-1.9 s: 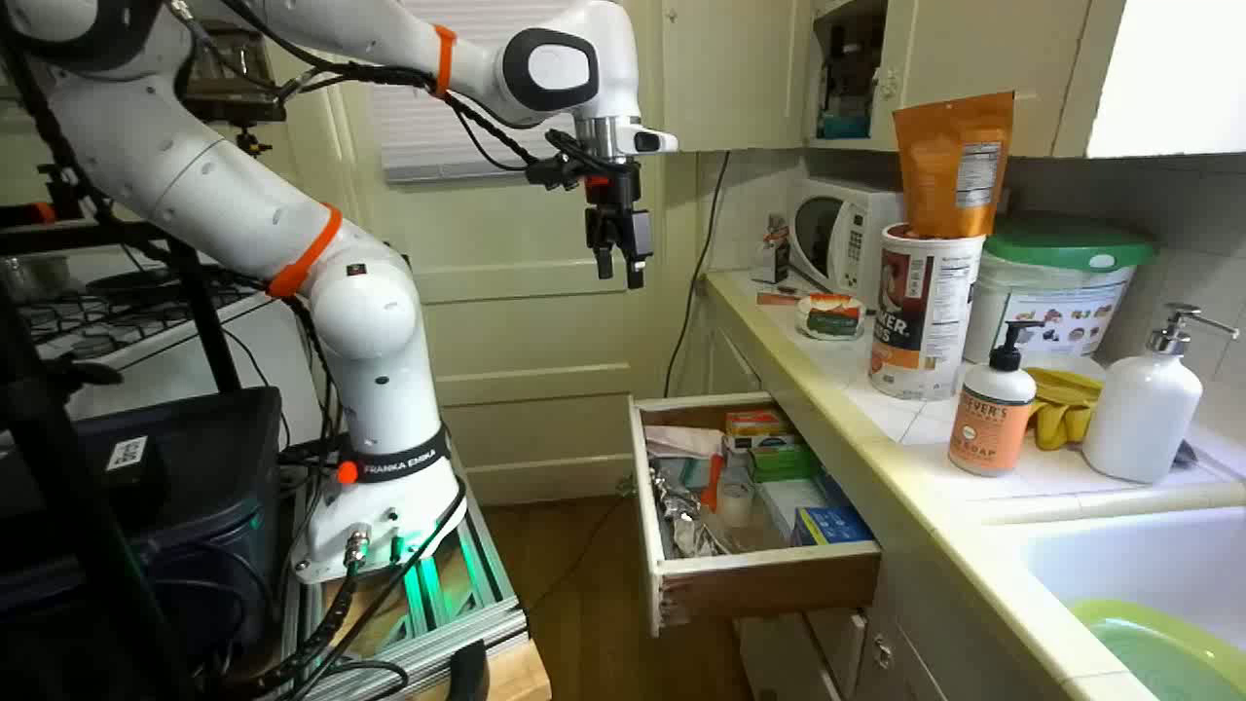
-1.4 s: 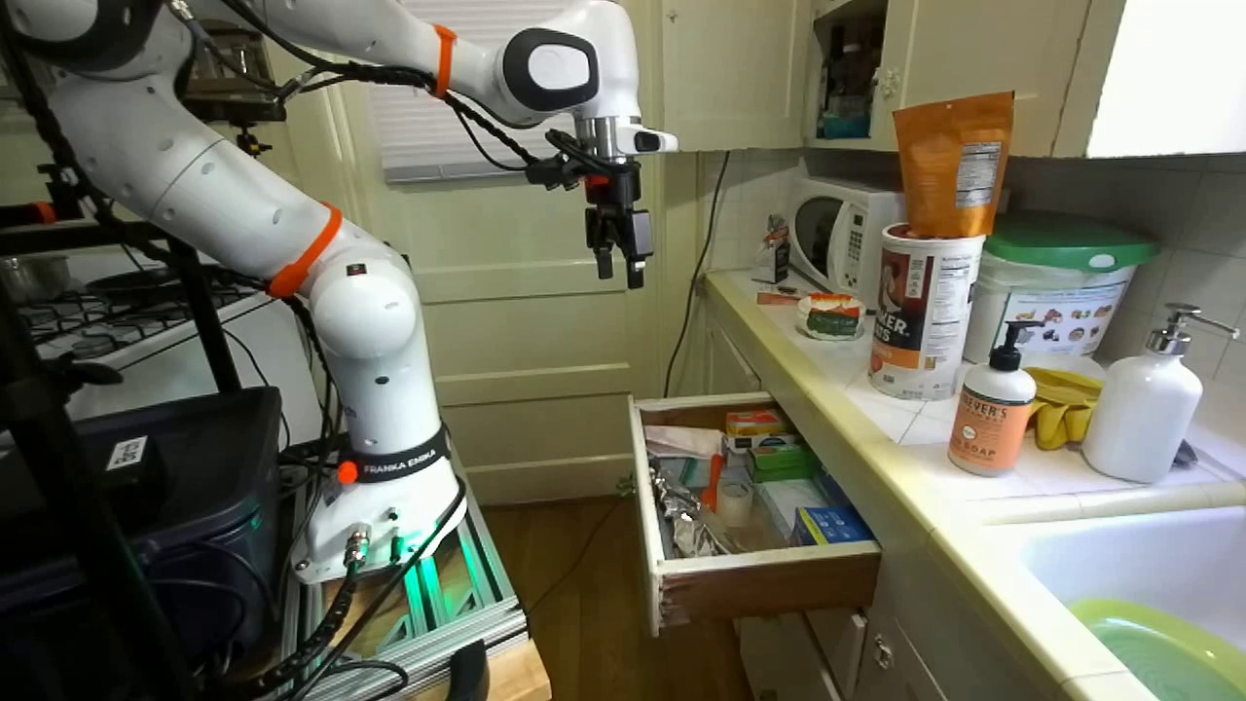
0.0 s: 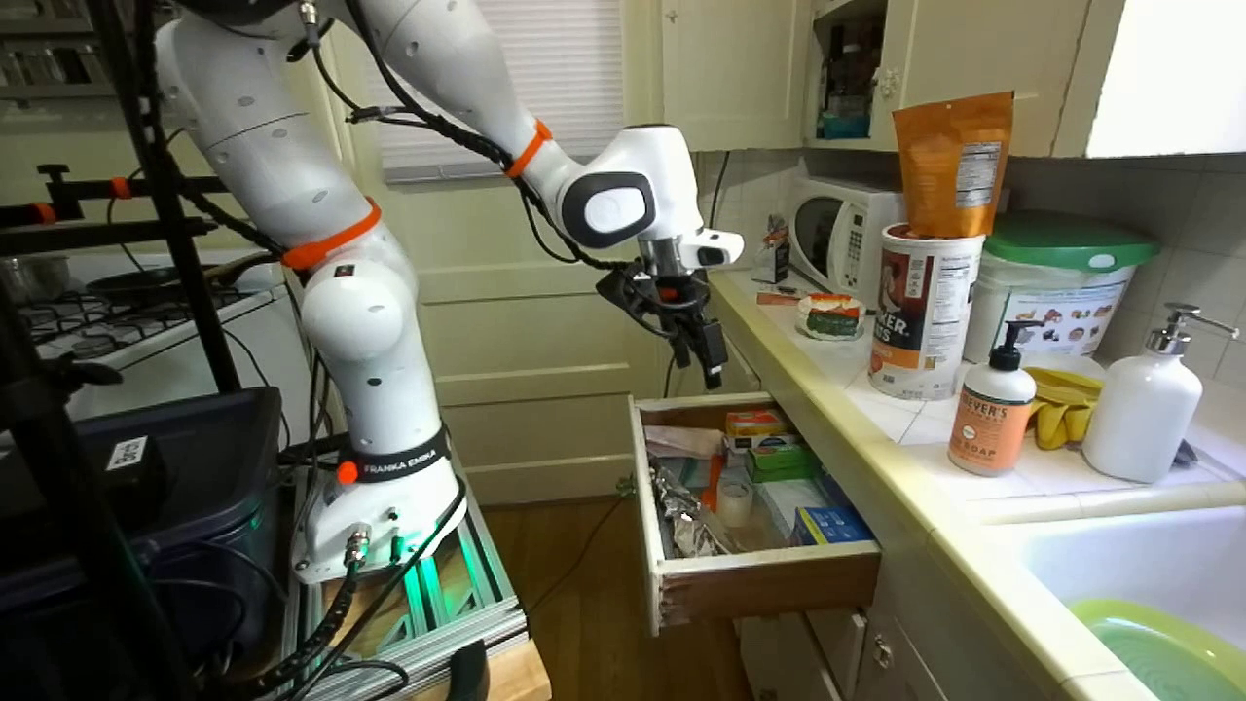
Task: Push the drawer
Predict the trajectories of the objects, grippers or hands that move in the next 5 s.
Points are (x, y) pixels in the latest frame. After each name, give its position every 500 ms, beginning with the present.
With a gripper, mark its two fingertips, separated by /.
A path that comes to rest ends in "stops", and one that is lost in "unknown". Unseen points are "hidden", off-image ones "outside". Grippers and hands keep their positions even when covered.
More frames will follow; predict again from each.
gripper: (715, 387)/(686, 369) (700, 461)/(673, 434) (702, 461)/(676, 434) (716, 466)/(692, 438) (731, 471)/(714, 448) (732, 473)/(721, 455) (726, 485)/(719, 473) (729, 494)/(722, 481) stops

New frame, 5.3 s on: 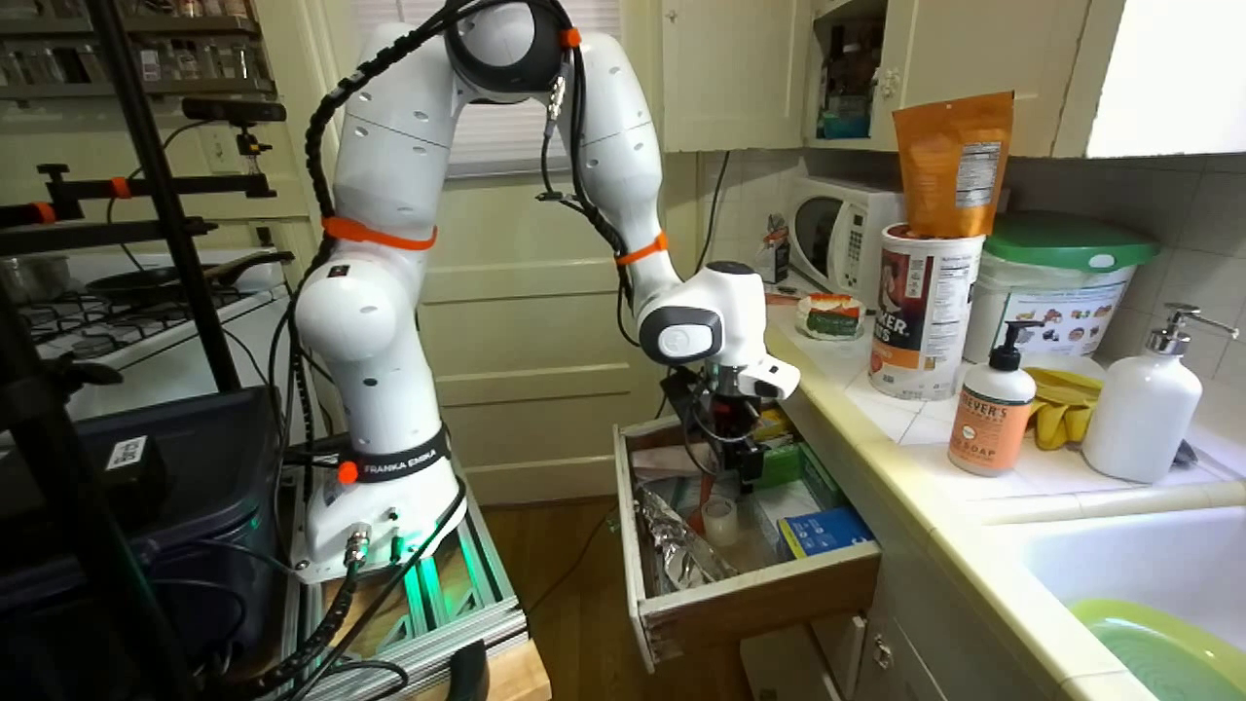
gripper: (747, 492)/(732, 470) (749, 468)/(728, 438) (724, 449)/(709, 419) (690, 437)/(679, 409) (670, 435)/(659, 408) (670, 433)/(659, 406) (658, 419)/(650, 395) (635, 418)/(628, 394) (599, 425)/(594, 397) (573, 450)/(572, 424) (565, 486)/(566, 477)

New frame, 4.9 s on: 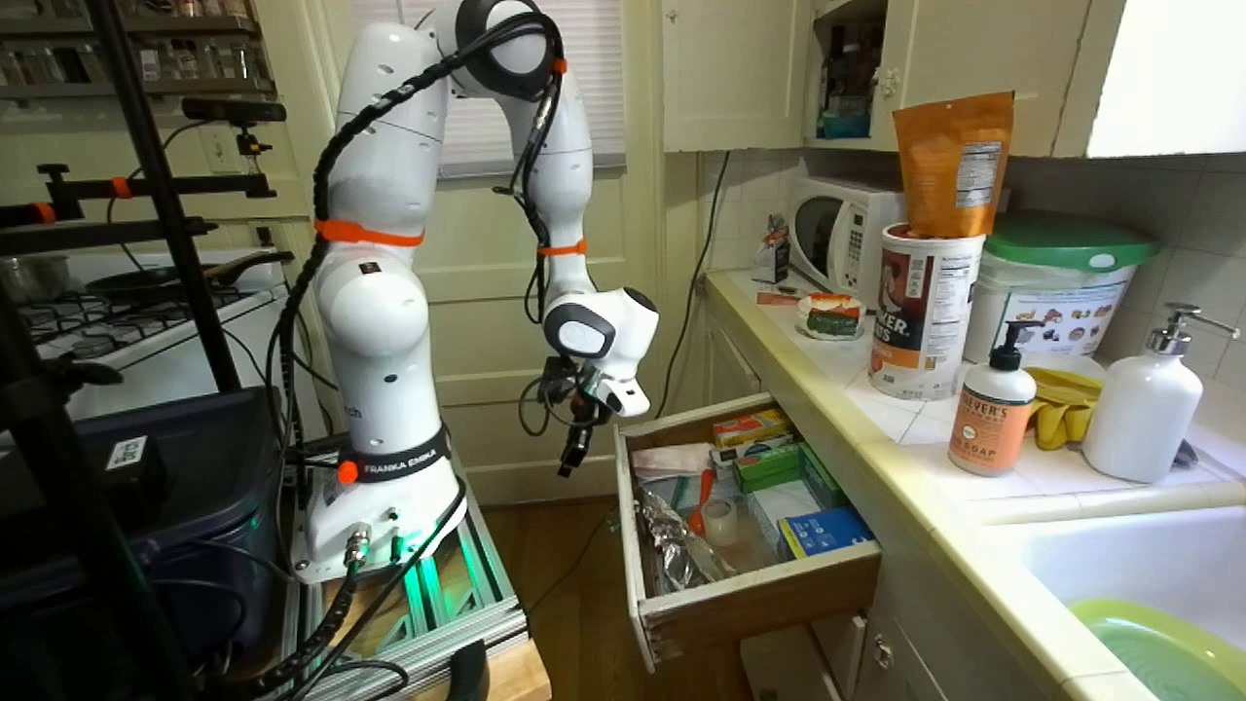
white-fronted wooden drawer: (736, 528) (736, 528) (736, 528) (736, 528) (736, 528) (736, 528) (742, 520) (760, 509) (767, 508) stops
gripper: (564, 476)/(566, 462) (566, 512)/(566, 512) (590, 532)/(590, 532) (599, 531)/(599, 531) (602, 538)/(602, 537) (615, 540)/(615, 540) (620, 529)/(620, 529) (646, 507)/(646, 506) (672, 490)/(672, 490) (674, 478)/(674, 478) (664, 484)/(668, 468)

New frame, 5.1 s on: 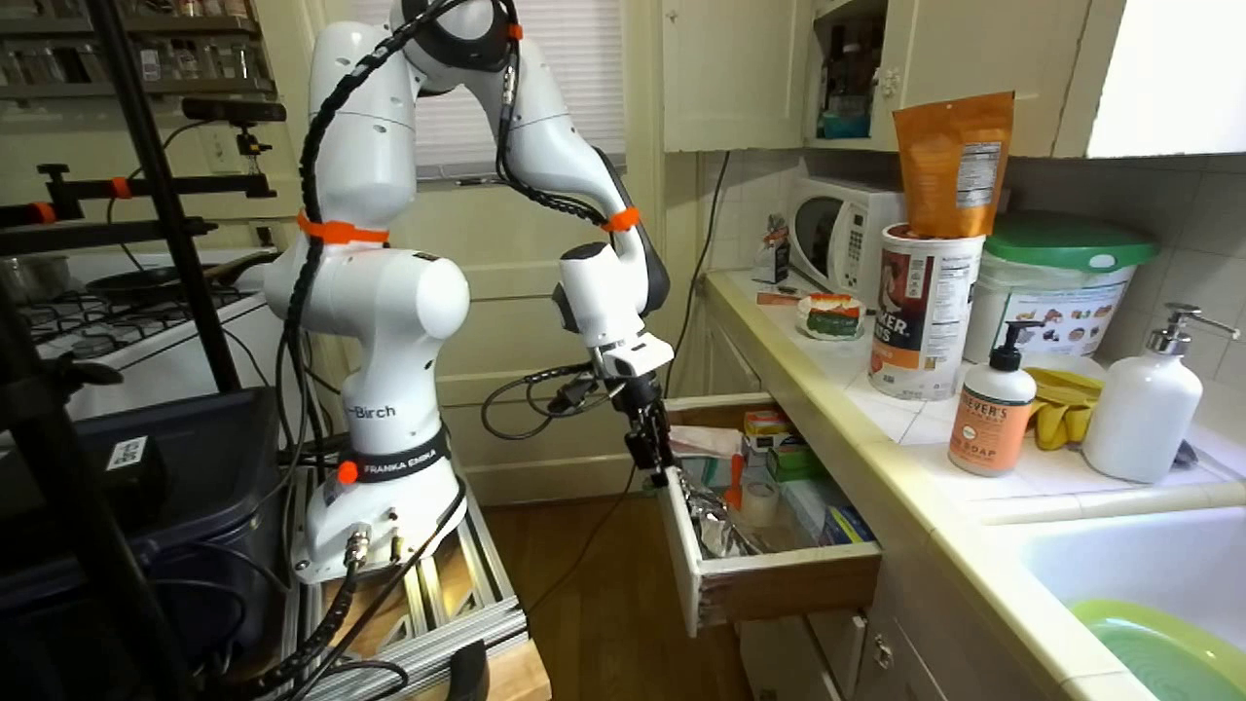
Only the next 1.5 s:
gripper: (662, 485)/(668, 467) (657, 487)/(666, 456) (657, 476)/(660, 444) (652, 469)/(647, 435)

